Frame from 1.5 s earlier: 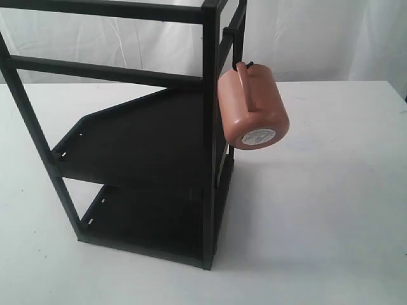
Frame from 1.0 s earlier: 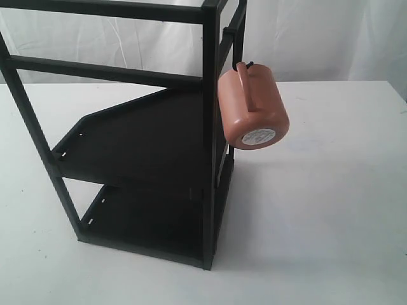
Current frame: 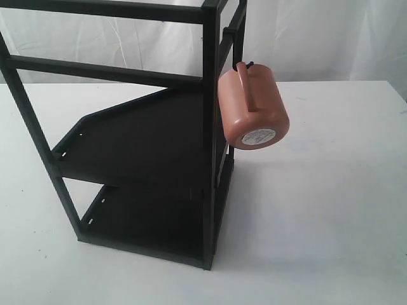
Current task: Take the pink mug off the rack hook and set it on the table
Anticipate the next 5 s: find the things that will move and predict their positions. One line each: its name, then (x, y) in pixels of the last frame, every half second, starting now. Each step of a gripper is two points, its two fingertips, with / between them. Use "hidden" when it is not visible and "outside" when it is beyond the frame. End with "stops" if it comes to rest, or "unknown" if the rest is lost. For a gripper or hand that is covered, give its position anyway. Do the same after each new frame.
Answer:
pink mug: (253, 106) (253, 106) (253, 106) (253, 106) (253, 104) (252, 101) (252, 100) (283, 95) (309, 131) (302, 154) (296, 176)
robot's right gripper: outside (326, 103)/(352, 81) (256, 112)/(285, 84) (229, 99)/(260, 73) (236, 93)/(261, 74) (244, 83)/(252, 78) (247, 81)/(255, 76) (288, 50)/(298, 46) (327, 117)/(337, 115) (306, 175)/(315, 173) (294, 165)/(301, 163)

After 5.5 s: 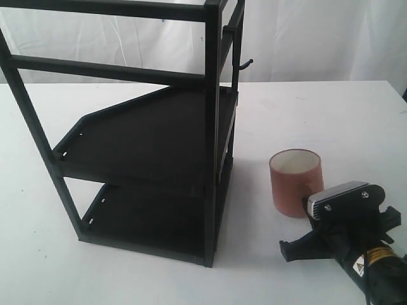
pink mug: (296, 183) (296, 179) (293, 168) (298, 169) stops
robot's right gripper: (305, 202)/(313, 199) (305, 200)/(313, 198) (301, 191)/(308, 189) (300, 208)/(314, 205) (292, 208)/(322, 200) (300, 206)/(334, 199) (301, 213)/(336, 204) (326, 189)/(366, 183) (379, 110)/(383, 110) outside outside

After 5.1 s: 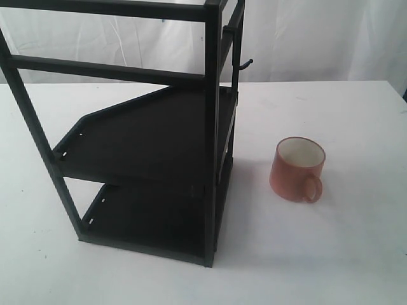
robot's right gripper: outside outside outside outside outside (389, 245)/(389, 245) (388, 246)/(388, 246) (390, 245)/(390, 245) outside stops

